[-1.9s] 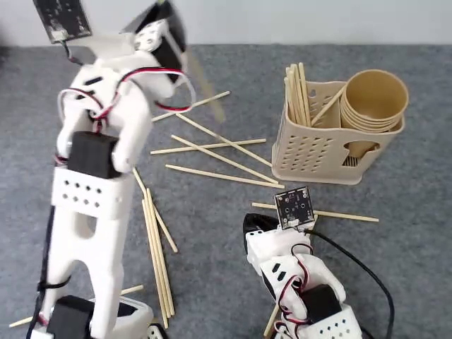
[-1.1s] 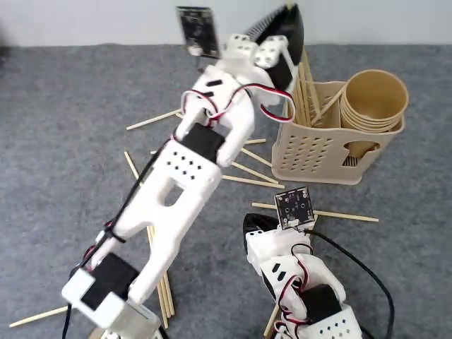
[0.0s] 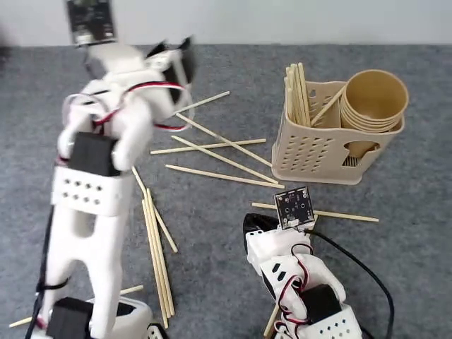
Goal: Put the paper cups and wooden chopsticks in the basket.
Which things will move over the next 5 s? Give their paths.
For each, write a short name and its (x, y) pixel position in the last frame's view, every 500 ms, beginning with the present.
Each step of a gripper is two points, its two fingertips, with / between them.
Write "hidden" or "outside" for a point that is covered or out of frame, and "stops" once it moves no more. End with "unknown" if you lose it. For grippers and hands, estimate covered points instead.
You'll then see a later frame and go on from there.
wooden chopstick: (151, 202) (151, 202) (151, 202) (151, 202) (149, 201) (146, 200) (143, 157) (133, 83) (169, 46) (218, 20) (250, 30)
wooden chopstick: (160, 251) (160, 251) (160, 251) (160, 251) (156, 248) (152, 245) (157, 220) (167, 216) stops
wooden chopstick: (157, 255) (157, 255) (157, 255) (157, 255) (152, 251) (148, 247) (143, 213) (140, 165) (178, 117) (227, 69) (257, 81)
wooden chopstick: (155, 263) (155, 263) (155, 263) (155, 263) (151, 261) (146, 259) stops
left gripper: (165, 42)/(191, 37) (113, 145)/(138, 145) (136, 201)/(162, 201) (140, 221)/(167, 219) (140, 216)/(159, 215) (141, 211)/(152, 211) (140, 178)/(150, 178) (135, 127)/(144, 126) (169, 69)/(180, 67) (212, 9)/(225, 8) (244, 22)/(257, 21)

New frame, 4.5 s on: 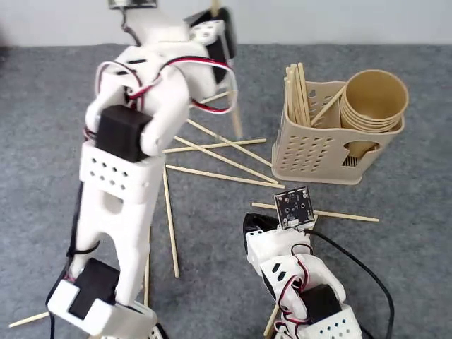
wooden chopstick: (218, 20) (250, 30) (282, 40) (304, 57) (309, 85) (314, 107) stops
wooden chopstick: (169, 218) (169, 218) (169, 218) (169, 218) (169, 218) (169, 218) (169, 218) (169, 218) (167, 217) (154, 215) (151, 215)
wooden chopstick: (227, 69) (257, 81) (286, 93) (304, 102) (303, 105) stops
wooden chopstick: (147, 257) (147, 257) (147, 257) (147, 257) (147, 257) (147, 257) (147, 257) (147, 257) (147, 256) (146, 249) (141, 200)
left gripper: (212, 9)/(225, 8) (244, 22)/(257, 21) (277, 35)/(289, 34) (275, 45)/(289, 45) (222, 50)/(243, 50) (166, 74)/(193, 74) (116, 158)/(145, 158) (130, 199)/(169, 201) (144, 212)/(176, 213) (146, 207)/(159, 207) (135, 153)/(144, 153)

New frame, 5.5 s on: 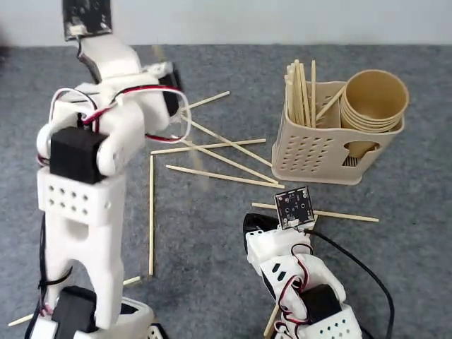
wooden chopstick: (151, 215) (151, 215) (151, 215) (151, 215) (151, 215) (151, 215) (151, 215) (151, 212) (149, 192) (168, 127) (231, 49)
wooden chopstick: (182, 117) (258, 27) (271, 59) (283, 91) (295, 124) stops
left gripper: (160, 65)/(172, 64) (230, 0)/(243, 0) (223, 16)/(241, 15) (216, 31)/(238, 30) (209, 47)/(236, 45) (164, 109)/(191, 108) (133, 164)/(156, 164) (149, 182)/(160, 181) (146, 159)/(154, 158) (161, 88)/(172, 86) (200, 0)/(211, 0)

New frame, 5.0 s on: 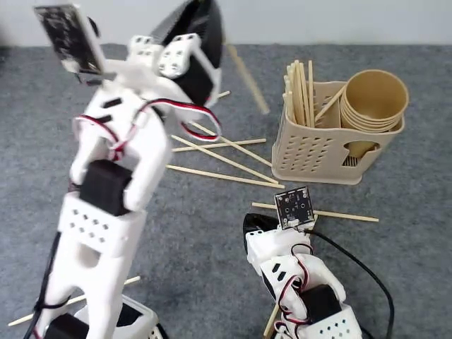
wooden chopstick: (231, 49) (285, 58) (293, 97) (295, 117) stops
left gripper: (200, 0)/(211, 0) (263, 16)/(276, 14) (270, 39)/(289, 41) (226, 42)/(250, 41) (163, 74)/(187, 71) (109, 137)/(132, 132) (58, 192)/(80, 185) (28, 216)/(49, 205) (23, 226)/(44, 215) (4, 234)/(21, 220) (0, 245)/(6, 230)
right gripper: (246, 218)/(251, 214) (246, 218)/(251, 214) (246, 218)/(251, 214) (246, 218)/(251, 214) (246, 218)/(251, 214) (246, 218)/(251, 214) (241, 219)/(246, 215) (219, 227)/(224, 222) (207, 238)/(212, 231) (169, 268)/(173, 257) (153, 280)/(158, 265)

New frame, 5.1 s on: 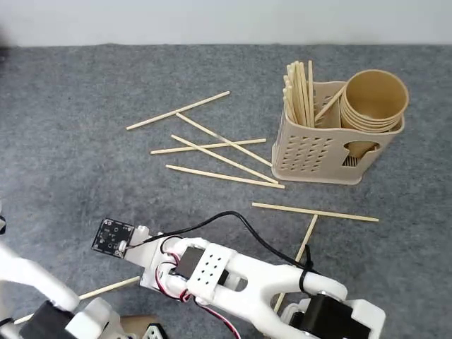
left gripper: (0, 247)/(4, 232) outside outside outside (13, 304)/(32, 278) (33, 311)/(55, 288) (38, 311)/(59, 288) (46, 310)/(67, 289) (45, 308)/(63, 288) (43, 306)/(59, 287) (39, 305)/(50, 285)
right gripper: (150, 281)/(156, 266) (146, 284)/(152, 270) (144, 284)/(150, 271) (144, 283)/(150, 270) (144, 281)/(150, 269) (155, 251)/(162, 240) (160, 233)/(167, 223) stops

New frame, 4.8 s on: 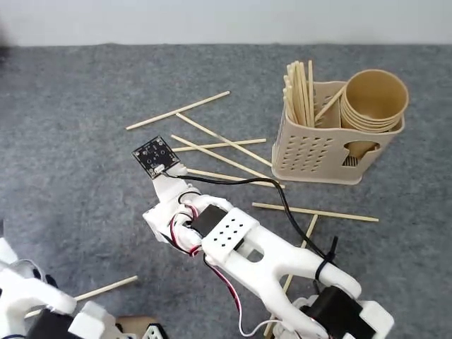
wooden chopstick: (73, 299) (73, 299) (73, 299) (73, 292) (70, 265) stops
left gripper: (42, 305)/(57, 287) (34, 304)/(40, 283) (33, 306)/(34, 286) (36, 308)/(45, 298) (45, 282)/(58, 276) (17, 257)/(36, 253) (13, 253)/(37, 253) (51, 250)/(77, 259) (74, 249)/(96, 261) (78, 250)/(90, 258) (80, 254)/(93, 263)

